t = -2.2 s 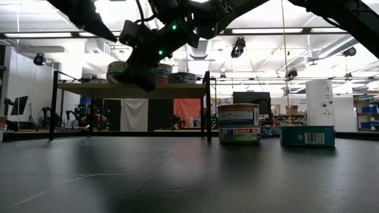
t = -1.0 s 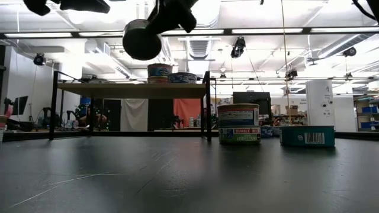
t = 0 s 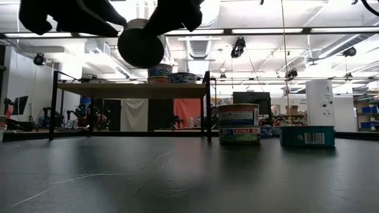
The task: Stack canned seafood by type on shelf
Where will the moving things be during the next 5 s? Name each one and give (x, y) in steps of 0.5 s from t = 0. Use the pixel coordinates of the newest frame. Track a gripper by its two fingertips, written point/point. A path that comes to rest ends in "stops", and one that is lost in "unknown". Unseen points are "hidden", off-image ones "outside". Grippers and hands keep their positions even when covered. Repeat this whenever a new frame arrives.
green light tuna can: (142, 44) (140, 41) (139, 40) (138, 38) (137, 36) (120, 34) (105, 46) (98, 62) (97, 68) (97, 70) (98, 71)
left gripper: (117, 36)/(126, 22) (123, 37)/(131, 25) (125, 39)/(131, 27) (126, 39)/(130, 27) (126, 37)/(129, 26) (111, 35)/(115, 27) (99, 48)/(104, 41) (91, 64)/(99, 57) (91, 69)/(99, 63) (91, 71)/(99, 65) (91, 73)/(100, 67)
right gripper: (142, 34)/(147, 25) (140, 33)/(146, 24) (140, 31)/(146, 22) (139, 28)/(146, 20) (138, 25)/(146, 17) (170, 16)/(168, 10) (182, 21)/(181, 15) (184, 29)/(183, 25) (190, 38)/(188, 35) (192, 43)/(191, 40) (193, 44)/(191, 40)

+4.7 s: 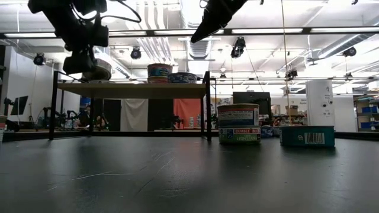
green light tuna can: (97, 70) (98, 72) (100, 73) (101, 74) (101, 74) (101, 72) (100, 73) (100, 75) (102, 78) stops
left gripper: (91, 72)/(99, 66) (91, 74)/(100, 67) (94, 75)/(102, 68) (94, 76)/(102, 70) (94, 76)/(102, 70) (94, 72)/(102, 67) (92, 73)/(101, 67) (91, 74)/(99, 68) (91, 74)/(98, 69) (104, 56)/(106, 54) (111, 49)/(118, 45)
right gripper: (192, 43)/(191, 40) (194, 44)/(192, 41) (194, 45)/(192, 41) (194, 45)/(192, 41) (194, 45)/(192, 41) (195, 45)/(193, 42) (195, 46)/(194, 43) (195, 46)/(194, 43) (195, 46)/(194, 43) (196, 47)/(194, 43) (219, 54)/(216, 52)

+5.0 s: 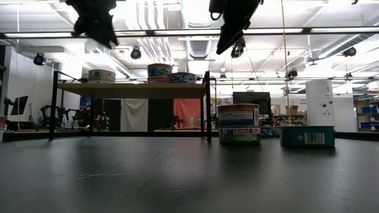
left gripper: (111, 49)/(118, 45) (130, 32)/(138, 24) (122, 44)/(130, 38) (96, 57)/(104, 52) (80, 49)/(85, 39) (81, 25)/(84, 22) (93, 32)/(96, 28) (117, 36)/(121, 31) (120, 59)/(126, 49) outside outside
right gripper: (219, 54)/(216, 52) (240, 53)/(238, 50) (257, 47)/(254, 44) (278, 34)/(270, 32) (301, 12)/(276, 8) (274, 23)/(270, 21) (251, 78)/(247, 74) (278, 97)/(273, 93) (333, 95)/(329, 91) (353, 39)/(349, 35) outside

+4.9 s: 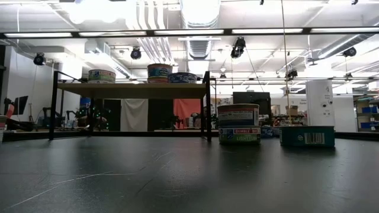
left gripper: outside outside outside outside (203, 1)/(201, 0) (230, 0)/(228, 0) (260, 0)/(258, 0) (280, 6)/(280, 0) (296, 7)/(297, 0) (318, 50)/(318, 42) (328, 74)/(327, 64)

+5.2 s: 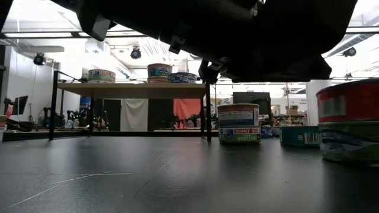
red pull-tab can: (360, 102) (355, 102) (350, 102) (348, 102) (347, 91) (343, 76) (336, 80) (335, 83) (338, 80) (329, 66) (286, 16)
green albacore tuna can: (361, 143) (356, 144) (352, 144) (351, 144) (351, 144) (351, 144) (350, 144) (348, 144) stops
left gripper: (329, 77)/(329, 67) (333, 81)/(334, 71) (336, 84)/(337, 74) (335, 84)/(335, 74) (334, 91)/(336, 81) (334, 100)/(337, 90) (336, 96)/(338, 86) (338, 90)/(340, 80) (340, 88)/(342, 77) (329, 72)/(331, 63) (285, 4)/(285, 0)
right gripper: outside outside outside outside outside outside outside (355, 38)/(378, 50) (331, 55)/(362, 61) (320, 51)/(345, 54) (276, 1)/(296, 9)

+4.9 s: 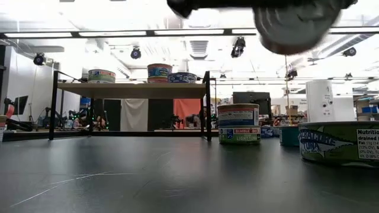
red pull-tab can: (296, 15) (247, 18) (205, 21) (175, 22) (162, 13) (150, 6) (133, 12) (131, 14) (126, 7) (123, 1) hidden
left gripper: (285, 4)/(285, 0) outside outside (124, 4)/(123, 0) (135, 12)/(132, 0) (140, 19)/(137, 0) (137, 20)/(133, 2) (138, 21)/(134, 3) (132, 11)/(128, 2) (121, 2)/(117, 0) (111, 0)/(107, 0)
right gripper: (284, 0)/(305, 6) (245, 4)/(262, 19) (209, 7)/(223, 27) (179, 9)/(192, 27) (167, 3)/(179, 18) (154, 0)/(167, 11) (138, 0)/(151, 15) (136, 0)/(149, 18) (146, 9)/(158, 23) (157, 10)/(162, 20) (162, 1)/(160, 9)

